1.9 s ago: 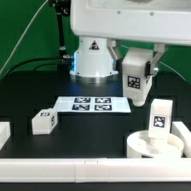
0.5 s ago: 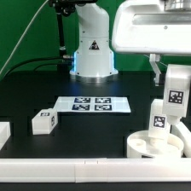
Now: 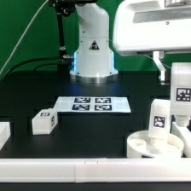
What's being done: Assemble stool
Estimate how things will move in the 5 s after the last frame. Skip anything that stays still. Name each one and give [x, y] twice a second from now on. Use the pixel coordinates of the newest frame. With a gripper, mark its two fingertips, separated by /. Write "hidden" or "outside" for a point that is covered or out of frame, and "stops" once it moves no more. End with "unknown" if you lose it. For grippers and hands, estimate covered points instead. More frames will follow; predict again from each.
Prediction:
white stool leg: [183, 93] [186, 99] [186, 103] [177, 108] [171, 115] [174, 121] [176, 126] [177, 128] [175, 128] stops
white stool leg: [160, 121] [160, 121] [160, 121] [160, 121] [160, 121] [160, 120] [160, 120] [164, 121] stops
round white stool seat: [155, 148] [155, 148] [155, 148] [155, 148] [155, 148] [155, 148] [156, 148] [159, 148] stops
gripper: [173, 82]/outside [178, 88]/outside [178, 94]/outside [173, 100]/outside [161, 102]/[184, 105] [166, 112]/[188, 114] [171, 119]/outside [167, 119]/outside [159, 118]/outside [147, 113]/[189, 115] [139, 111]/[182, 112]

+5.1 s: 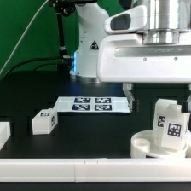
white stool leg: [175, 128] [175, 128] [175, 128] [176, 129] [178, 130] [179, 131] [182, 131] [183, 133] [180, 133] [175, 131] [175, 131]
white stool leg: [164, 121] [164, 121] [164, 121] [164, 121] [164, 121] [164, 122] [163, 122] [163, 120] [156, 119] [148, 121] [148, 121]
round white stool seat: [159, 148] [159, 148] [159, 148] [159, 148] [160, 149] [161, 149] [161, 150] [160, 148] [156, 147] [152, 149] [152, 149]
gripper: [139, 109]/[182, 111] [138, 109]/[181, 114] [157, 115]/outside [160, 118]/outside [170, 118]/outside [170, 118]/[188, 124] [176, 118]/[183, 125] [179, 118]/[178, 125] outside/[189, 124] outside [189, 106]/outside

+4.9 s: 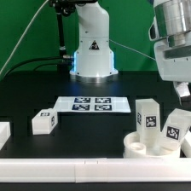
white stool leg: [175, 131] [175, 131] [175, 131] [175, 131] [175, 131] [175, 131] [178, 132] [176, 133] [174, 134] [173, 134] [179, 133]
white stool leg: [148, 121] [148, 121] [148, 121] [148, 121] [148, 121] [148, 121] [149, 122] [156, 122] [163, 122] [163, 122] [167, 119]
round white stool seat: [152, 149] [152, 149] [152, 149] [152, 149] [152, 149] [152, 149] [155, 150] [158, 150] [161, 150] [161, 149] [160, 145]
gripper: [189, 106]/outside [176, 105]/outside [163, 106]/outside [169, 116]/outside [163, 125]/[189, 116] [166, 129]/[189, 119] [169, 125]/[186, 122] [169, 127]/[189, 128] [171, 126]/[188, 130] [172, 125]/[185, 131] [186, 126]/[184, 133]

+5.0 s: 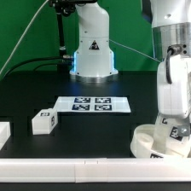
white stool leg: [179, 133] [174, 132] [170, 132] [168, 132] [168, 133] [168, 133] [168, 133] [168, 133] [168, 133] [168, 133] [170, 135]
white stool leg: [167, 119] [161, 119] [155, 120] [155, 120] [155, 121] [155, 121] [155, 121] [155, 121] [156, 121] [158, 120] [162, 121]
round white stool seat: [160, 145] [159, 147] [157, 148] [157, 149] [155, 150] [155, 150] [155, 150] [155, 150] [155, 149] [152, 148] [156, 149]
gripper: [186, 126]/[184, 133] outside/[189, 131] outside [182, 113]/outside [184, 105]/outside [174, 106]/outside [159, 113]/outside [158, 122]/[185, 115] [156, 133]/[183, 126] [160, 130]/[179, 129] [161, 132]/[182, 135]

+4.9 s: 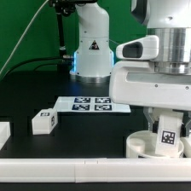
white stool leg: [169, 135] [177, 135] [180, 135] [182, 135] [181, 135] [180, 136] [165, 135] [149, 133] [142, 133] stops
white stool leg: [161, 120] [163, 122] [162, 122] [161, 121] [162, 121] [163, 120] [153, 119] [143, 118] [139, 118] stops
round white stool seat: [155, 149] [161, 150] [161, 150] [160, 150] [160, 149] [160, 148] [147, 147] [135, 146] [130, 146] stops
gripper: [159, 133]/[180, 135] [169, 130]/[186, 135] [174, 129]/[184, 135] [182, 130]/[180, 136] [188, 130]/[181, 134] [188, 130]/[178, 133] [168, 130]/[153, 127] [153, 130]/[129, 124] [163, 99]/[135, 83] [160, 95]/[135, 79] [150, 72]/[129, 49]

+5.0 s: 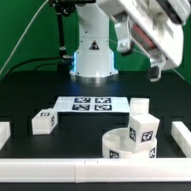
gripper: [150, 72]/[129, 49] [117, 50]/[104, 18] [112, 52]/[116, 21] [97, 62]/[117, 40] [93, 64]/[124, 49] [91, 71]/[131, 65] [58, 75]/[99, 79] [61, 77]/[103, 82] [27, 97]/[64, 99] [31, 95]/[66, 95] [22, 100]/[54, 100]

